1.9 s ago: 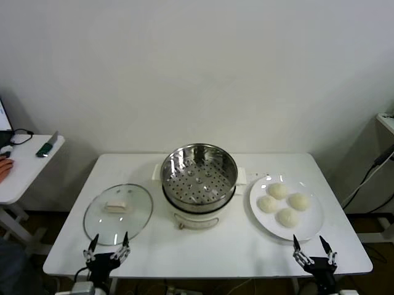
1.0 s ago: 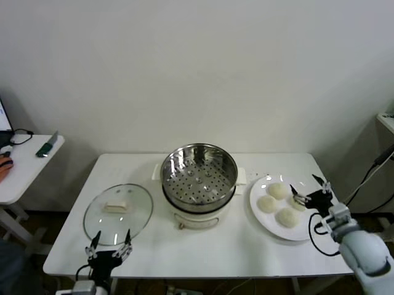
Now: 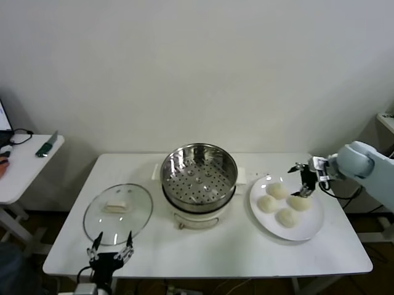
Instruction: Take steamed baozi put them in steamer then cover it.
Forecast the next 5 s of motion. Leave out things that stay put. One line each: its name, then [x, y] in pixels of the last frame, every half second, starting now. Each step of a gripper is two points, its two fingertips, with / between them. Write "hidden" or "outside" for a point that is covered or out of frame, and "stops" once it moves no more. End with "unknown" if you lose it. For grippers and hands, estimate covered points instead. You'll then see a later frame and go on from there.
white baozi: [278, 191] [278, 191] [278, 191] [277, 190] [275, 184] [263, 161] [233, 147] [219, 155] [205, 163] [201, 164] [201, 163]
robot's left gripper: [101, 231]/[129, 229] [101, 233]/[129, 232] [101, 237]/[129, 236] [101, 238]/[129, 236] [101, 238]/[129, 236] [102, 237]/[130, 235] [104, 236]/[132, 235] [105, 237]/[133, 236] [105, 237]/[133, 236] stops
robot's right gripper: [291, 176]/[294, 198] [291, 176]/[296, 196] [284, 179]/[289, 197] [280, 181]/[284, 198] [278, 182]/[282, 194] [263, 148]/[270, 161] [222, 144]/[236, 154] [202, 158]/[217, 164] [198, 158]/[212, 164] [193, 157]/[212, 166] [210, 141]/[228, 153]

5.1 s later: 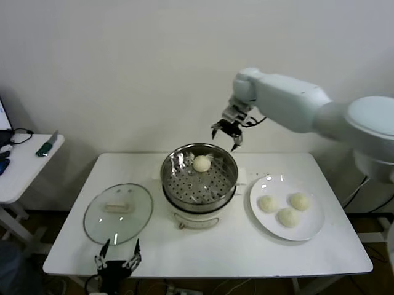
white baozi: [267, 204] [267, 204] [267, 204] [267, 204] [266, 203] [264, 202] [267, 184] [239, 155] [194, 158] [180, 171] [180, 176]
robot's left gripper: [108, 238]/[137, 237] [110, 236]/[138, 235] [107, 236]/[135, 235] [102, 238]/[130, 237] [100, 238]/[128, 237] [100, 238]/[128, 237] [100, 236]/[129, 234] [101, 232]/[130, 231] [97, 230]/[127, 229] stops
robot's right gripper: [219, 137]/[237, 151] [268, 159]/[279, 179] [273, 184]/[279, 204] [269, 190]/[274, 211] [269, 194]/[273, 213] [268, 194]/[271, 210] [268, 175]/[272, 192] [238, 143]/[243, 160] [192, 152]/[198, 170] [181, 164]/[186, 180] [181, 168]/[185, 184]

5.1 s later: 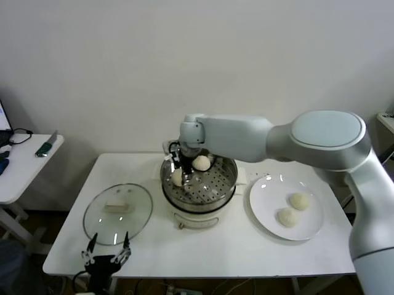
white baozi: [288, 217] [288, 217] [288, 217] [288, 217] [287, 217] [287, 217] [286, 217] [286, 211] [260, 201] [229, 191] [202, 184]
robot's right gripper: [181, 169]/[185, 184] [185, 161]/[191, 180] [235, 152]/[242, 173] [284, 178]/[293, 200] [291, 195]/[299, 217] [288, 203]/[296, 224] [288, 207]/[295, 228] [286, 206]/[293, 224] [268, 169]/[278, 186] [213, 154]/[233, 167] [194, 182]/[215, 189]

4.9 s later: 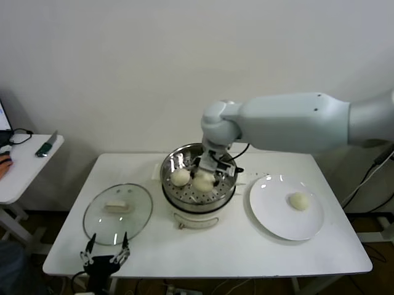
white baozi: [203, 183] [200, 189] [197, 195] stops
white baozi: [299, 201] [299, 201] [299, 201] [299, 201] [299, 201] [299, 201] [299, 201] [299, 201] [297, 201] [297, 200] [295, 184]
robot's right gripper: [196, 178]/[217, 186] [192, 190]/[212, 196] [189, 194]/[210, 200] [193, 181]/[216, 188] [241, 150]/[260, 166] [292, 161]/[304, 182] [306, 181]/[315, 202] [302, 188]/[309, 208] [299, 190]/[306, 209] [300, 193]/[305, 209] [300, 183]/[306, 198]

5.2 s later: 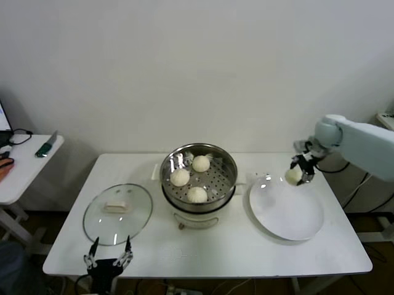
white baozi: [294, 176] [255, 157] [228, 168] [217, 173] [217, 176] [217, 178] stops
robot's left gripper: [98, 236]/[127, 234] [99, 234]/[129, 233] [97, 234]/[127, 232] [95, 233]/[125, 231] [95, 233]/[125, 231] [95, 232]/[125, 230] [94, 228]/[124, 227] [91, 223]/[121, 223] [88, 219]/[119, 220] [82, 213]/[113, 218] [85, 206]/[107, 216]
robot's right gripper: [294, 170]/[300, 186] [254, 150]/[262, 167] [220, 161]/[228, 178] [216, 170]/[224, 185] [216, 170]/[225, 187] [211, 154]/[218, 174] [215, 129]/[208, 150] [254, 126]/[236, 141] [291, 159]/[268, 167] [306, 202]/[282, 205] [318, 218]/[293, 217]

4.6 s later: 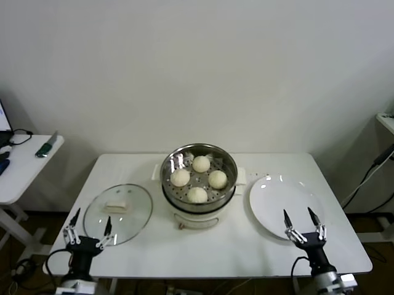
glass lid with white handle: [118, 214] [118, 214] [118, 214] [118, 214] [118, 214] [118, 214] [115, 214] [112, 208] [106, 193] [116, 182] [139, 176]
robot's left gripper: [80, 209]/[110, 216] [88, 206]/[108, 216] [101, 201]/[112, 213] [107, 197]/[115, 210] [107, 193]/[113, 206] [109, 192]/[116, 204] [110, 197]/[113, 201] [108, 195]/[109, 196] [99, 178]/[100, 180] [101, 164]/[102, 165] [128, 156]/[129, 157]
robot's right gripper: [309, 207]/[284, 209] [319, 220]/[295, 218] [326, 222]/[301, 220] [329, 224]/[303, 221] [330, 226]/[305, 223] [329, 229]/[303, 225] [329, 230]/[303, 226] [332, 228]/[305, 225] [334, 227]/[307, 224] [326, 223]/[299, 221] [323, 220]/[296, 218]

